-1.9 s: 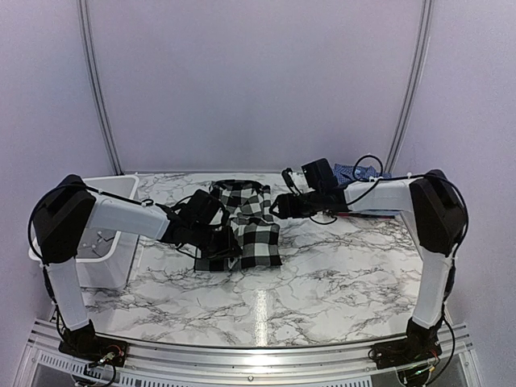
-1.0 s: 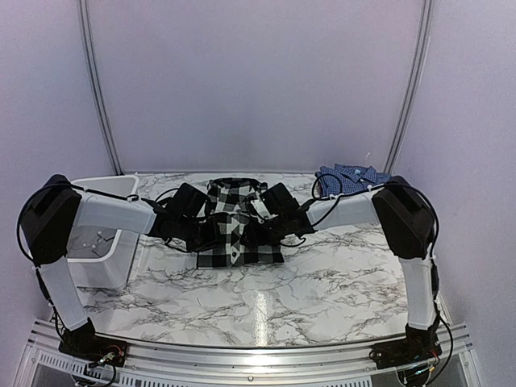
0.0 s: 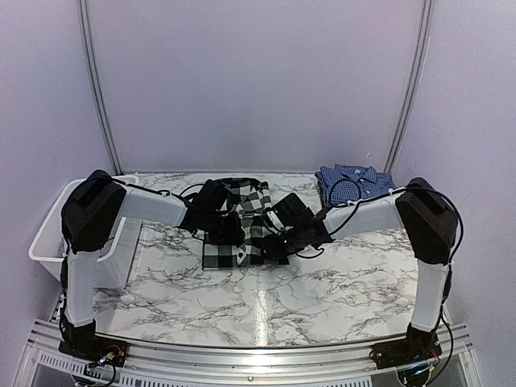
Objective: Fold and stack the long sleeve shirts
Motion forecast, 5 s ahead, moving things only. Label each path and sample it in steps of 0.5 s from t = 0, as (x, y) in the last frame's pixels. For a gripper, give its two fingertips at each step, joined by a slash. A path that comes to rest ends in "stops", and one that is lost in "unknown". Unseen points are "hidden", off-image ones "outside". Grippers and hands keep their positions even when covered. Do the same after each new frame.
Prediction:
black and white plaid shirt: (244, 225) (240, 255) (239, 261) stops
robot's left gripper: (241, 236)/(244, 236) (233, 272)/(237, 271) (226, 269)/(231, 268) (231, 262)/(236, 261) (223, 260)/(228, 258) (209, 258)/(221, 252) (220, 277)/(237, 269) (237, 278)/(237, 278) (229, 287)/(229, 287) stops
robot's right gripper: (261, 254)/(275, 250) (265, 298)/(283, 289) (285, 260)/(300, 261) (274, 263)/(283, 266) (249, 249)/(249, 249) (231, 296)/(231, 296) (231, 294)/(231, 294) (230, 295)/(234, 291) (253, 253)/(264, 245) (276, 275)/(283, 270) (264, 279)/(268, 277)

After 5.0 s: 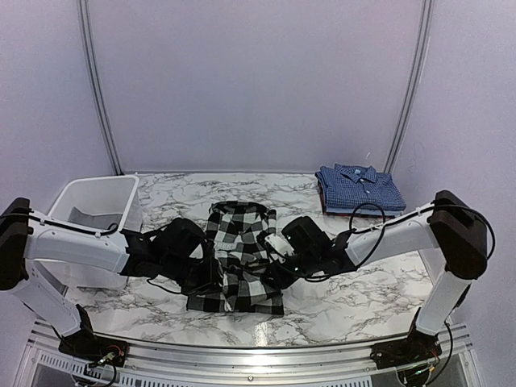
robot's left gripper: (227, 289)/(227, 289) (226, 288)/(226, 288) (239, 259)/(245, 256) (221, 240)/(246, 229) (210, 233)/(235, 221) (200, 234)/(225, 223) (192, 241)/(217, 230) (180, 262)/(206, 254) (179, 288)/(204, 282) (175, 301)/(193, 296) (177, 307)/(187, 304)
robot's right gripper: (263, 278)/(267, 275) (255, 266)/(265, 262) (268, 238)/(285, 234) (266, 259)/(282, 250) (237, 291)/(246, 282) (257, 259)/(269, 254) (253, 250)/(262, 245) (244, 265)/(258, 259) (249, 261)/(269, 253) (282, 302)/(295, 297) (275, 304)/(285, 302)

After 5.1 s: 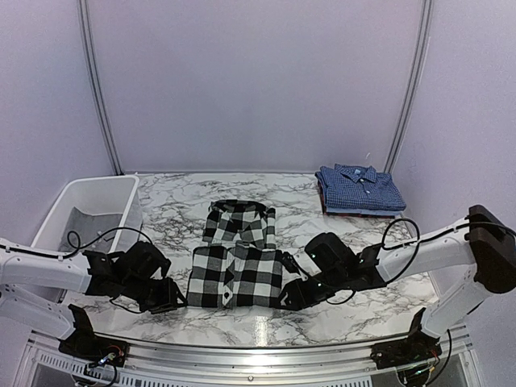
black and white plaid shirt: (237, 257) (237, 257) (237, 257) (238, 257) (241, 249) (244, 233) (251, 244) (255, 258) (254, 245) stops
robot's left gripper: (177, 307)/(187, 304) (184, 308)/(192, 305) (189, 308)/(194, 306) (191, 307)/(191, 307) (195, 267)/(195, 267) (211, 206)/(211, 206) (215, 234)/(215, 234) (211, 230)/(211, 230) (209, 225)/(214, 223) (207, 218)/(213, 216) (225, 250)/(227, 250)
robot's right gripper: (275, 306)/(285, 303) (273, 307)/(281, 306) (272, 308)/(277, 307) (277, 303)/(277, 303) (279, 263)/(279, 263) (271, 212)/(271, 212) (285, 235)/(285, 235) (295, 231)/(295, 231) (293, 229)/(299, 230) (272, 208)/(278, 208) (255, 228)/(257, 228)

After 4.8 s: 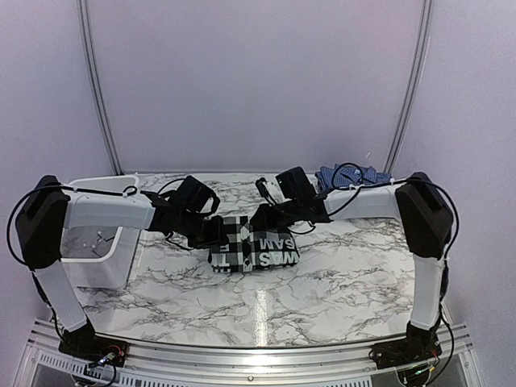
black and white plaid shirt: (252, 244) (254, 243) (254, 243) (253, 243) (254, 244) (256, 245) (256, 246) (256, 246) (256, 246) (232, 242) (222, 244)
robot's left gripper: (225, 242)/(227, 241) (226, 253)/(227, 253) (226, 253)/(227, 253) (227, 229)/(231, 228) (223, 225)/(227, 224) (201, 220)/(218, 214) (202, 252)/(222, 244) (214, 258)/(229, 252) (226, 256)/(227, 256) (198, 244)/(198, 244) (188, 247)/(189, 247)
robot's right gripper: (252, 222)/(255, 222) (254, 222)/(261, 222) (272, 218)/(277, 218) (267, 207)/(274, 207) (270, 251)/(276, 251) (274, 248)/(283, 248) (286, 240)/(297, 241) (292, 253)/(302, 253) (292, 255)/(302, 255) (275, 243)/(285, 244) (257, 245)/(261, 245)

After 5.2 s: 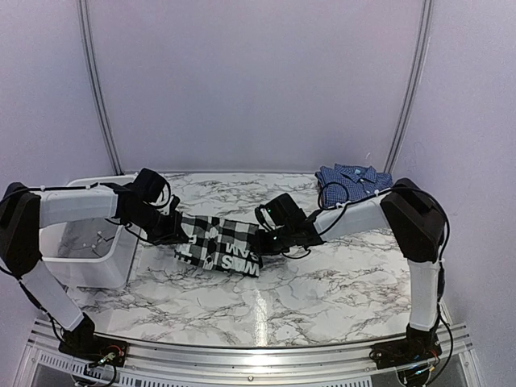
black and white plaid shirt: (218, 244) (221, 235) (259, 237) (267, 236) (274, 238) (284, 242) (280, 247) (251, 256) (244, 259) stops
robot's left gripper: (186, 240)/(186, 240) (207, 188)/(208, 188) (283, 226)/(303, 222) (248, 180)/(277, 173) (215, 239)/(243, 233) (230, 246)/(252, 240) (251, 252)/(260, 250) (225, 264)/(234, 262) (183, 258)/(204, 252) (181, 247)/(197, 242) (193, 253)/(201, 250)
robot's right gripper: (251, 249)/(255, 249) (207, 255)/(215, 255) (301, 248)/(316, 251) (299, 223)/(317, 223) (312, 240)/(314, 240) (318, 256)/(331, 256) (319, 246)/(330, 250) (277, 257)/(283, 257) (275, 246)/(290, 244) (264, 234)/(274, 233) (264, 236)/(273, 235)

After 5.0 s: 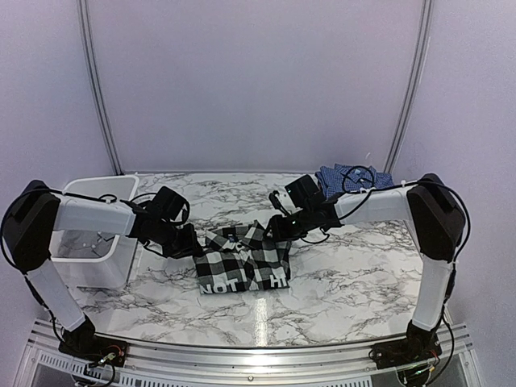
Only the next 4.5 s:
black and white plaid shirt: (244, 260) (244, 257) (247, 253) (248, 257) (248, 257) (249, 258) (254, 262) stops
robot's left gripper: (195, 252)/(201, 250) (204, 238)/(204, 238) (220, 220)/(221, 219) (201, 226)/(218, 221) (194, 244)/(205, 241) (204, 254)/(205, 254) (216, 274)/(216, 274) (211, 277)/(221, 273) (198, 260)/(209, 256) (213, 252)/(213, 252)
robot's right gripper: (265, 236)/(272, 235) (272, 232)/(272, 232) (289, 235)/(289, 235) (290, 238)/(301, 238) (287, 241)/(299, 241) (287, 244)/(298, 245) (287, 247)/(298, 248) (285, 244)/(300, 244) (282, 248)/(292, 247) (284, 281)/(294, 279)

